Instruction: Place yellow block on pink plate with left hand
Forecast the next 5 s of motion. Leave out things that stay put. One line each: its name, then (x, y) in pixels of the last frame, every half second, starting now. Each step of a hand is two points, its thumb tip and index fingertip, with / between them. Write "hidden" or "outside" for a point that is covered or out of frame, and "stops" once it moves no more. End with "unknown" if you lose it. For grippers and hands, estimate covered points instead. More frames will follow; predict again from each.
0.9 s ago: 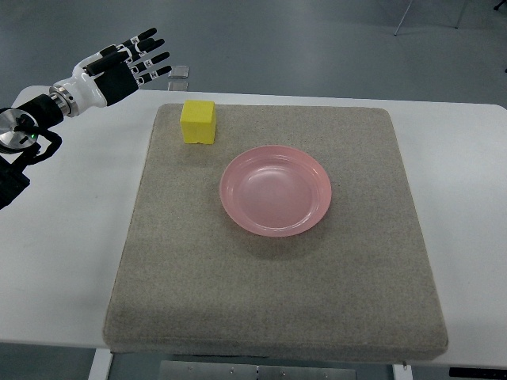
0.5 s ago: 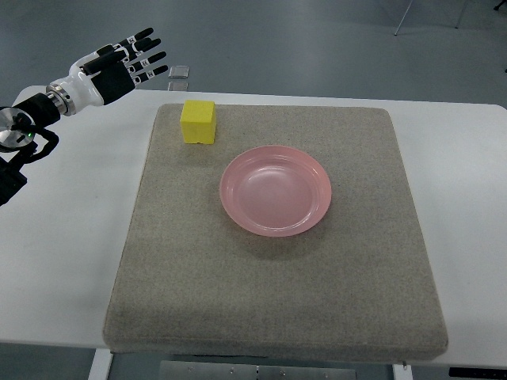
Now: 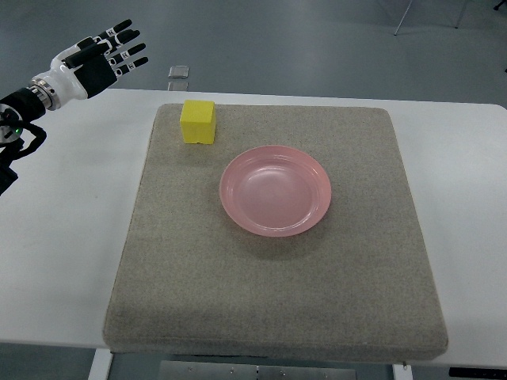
yellow block: (198, 122) (198, 122) (198, 122) (198, 122) (198, 123) (197, 124) (202, 106) (246, 145) (265, 179) (275, 183) (282, 185)
black and white robot hand: (132, 33)/(131, 21) (174, 65)/(171, 22) (182, 90)/(186, 49) (190, 115)/(201, 77) (198, 139)/(215, 104) (199, 138)/(211, 105) (204, 119)/(214, 86) (243, 159)/(264, 124) (260, 193)/(285, 161) (260, 191)/(289, 153) (222, 149)/(252, 90)

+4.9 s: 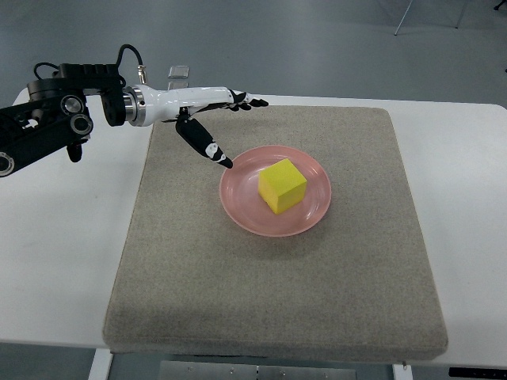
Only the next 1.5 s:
black and white robot hand: (231, 165)/(268, 104) (179, 75)/(182, 30) (158, 76)/(164, 46) (136, 77)/(147, 63)

